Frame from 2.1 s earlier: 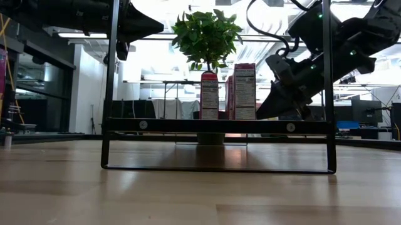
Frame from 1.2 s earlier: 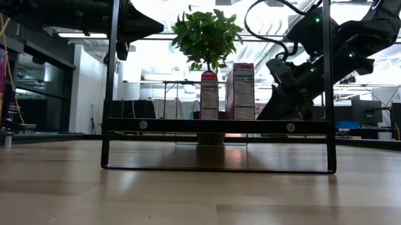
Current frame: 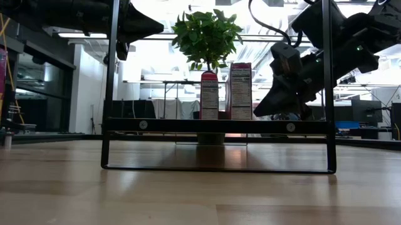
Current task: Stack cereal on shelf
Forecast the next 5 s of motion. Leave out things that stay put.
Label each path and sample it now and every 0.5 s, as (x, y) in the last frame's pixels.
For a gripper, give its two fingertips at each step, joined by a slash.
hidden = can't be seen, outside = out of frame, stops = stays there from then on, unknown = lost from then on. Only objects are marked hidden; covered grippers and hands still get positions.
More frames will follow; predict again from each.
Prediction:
purple Raisin Bran cereal box: (1, 94) (1, 94) (1, 94) (1, 94) (1, 94) (1, 94) (1, 94) (1, 94) (2, 95) (3, 96) (43, 91)
robot's left gripper: (163, 28)/(163, 28) (157, 22)/(157, 20) (161, 24)/(155, 1) (156, 7)/outside (37, 40)/(58, 17) outside outside outside outside outside (37, 54)/(47, 48)
robot's right gripper: (255, 113)/(255, 113) (260, 97)/(260, 97) (261, 98)/(261, 98) (261, 97)/(261, 97) (262, 98)/(262, 98) (263, 98)/(263, 98) (263, 98)/(263, 98) (264, 105)/(264, 105) stops

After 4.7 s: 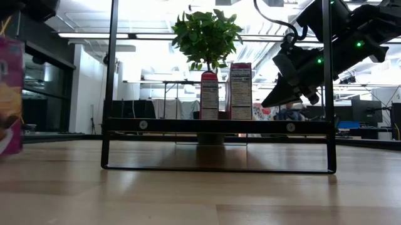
purple Raisin Bran cereal box: (4, 96) (69, 87) (134, 78) (186, 73) (187, 80) (188, 87) (194, 91) stops
robot's left gripper: outside (79, 38)/(88, 31) (158, 56)/(164, 48) (183, 66)/(187, 59) (182, 69)/(185, 64) (185, 76)/(189, 70) (189, 75)/(194, 67) (178, 45)/(181, 34) (159, 76)/(159, 76) (174, 93)/(174, 93) (174, 101)/(174, 101)

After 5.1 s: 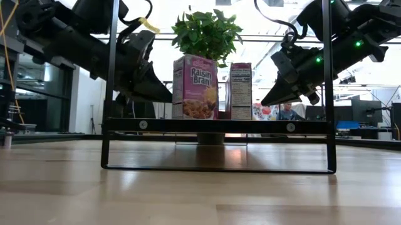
purple Raisin Bran cereal box: (195, 90) (198, 89) (196, 89) (197, 89) (208, 89) stops
robot's left gripper: (174, 100)/(174, 100) (180, 89)/(180, 89) (173, 102)/(173, 102) (176, 105)/(176, 105) (198, 103)/(198, 103) (186, 121)/(186, 121) (190, 121)/(190, 121) (196, 115)/(196, 115) (177, 103)/(177, 103) (203, 73)/(203, 73) (212, 97)/(212, 97)

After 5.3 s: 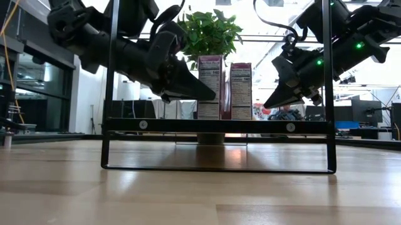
robot's left gripper: (214, 97)/(214, 97) (216, 92)/(216, 92) (187, 99)/(187, 99) (196, 108)/(196, 108) (201, 101)/(201, 101) (201, 93)/(201, 93) (216, 80)/(216, 80) (242, 95)/(242, 95) (237, 99)/(237, 99) stops

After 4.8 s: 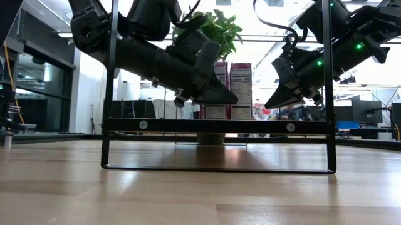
yellow Corn Pops cereal box: hidden hidden hidden hidden hidden hidden hidden hidden hidden (50, 58) (160, 26)
robot's left gripper: (235, 100)/(235, 100) (236, 92)/(236, 92) (172, 52)/(172, 51) (89, 84)/(89, 78) (15, 74)/(27, 62) outside outside outside outside (53, 63)/(57, 58) (161, 30)/(161, 22)
robot's right gripper: (265, 106)/(265, 106) (265, 106)/(265, 106) (265, 106)/(265, 106) (263, 104)/(263, 104) (262, 103)/(262, 103) (262, 103)/(262, 103) (262, 103)/(262, 103) (262, 103)/(262, 103) (262, 103)/(262, 103) (262, 103)/(262, 103) (254, 90)/(254, 90)

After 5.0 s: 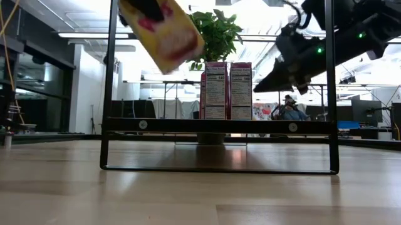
yellow Corn Pops cereal box: (160, 26) (194, 39) (203, 46) (206, 55) (210, 65) (213, 74) (194, 82) (175, 90) (156, 97) stops
robot's left gripper: (161, 30)/(161, 22) (198, 47)/(197, 41) (201, 50)/(200, 44) (204, 73)/(203, 69) (211, 65)/(211, 56) (222, 44)/(223, 32) (230, 37)/(231, 25) (179, 28)/(178, 17) (140, 65)/(136, 52) (135, 64)/(133, 50) (132, 73)/(125, 54)
robot's right gripper: (254, 90)/(254, 90) (254, 47)/(254, 47) (258, 33)/(258, 33) (258, 34)/(258, 34) (258, 34)/(258, 34) (258, 35)/(258, 35) (258, 35)/(258, 35) (259, 40)/(259, 40) stops

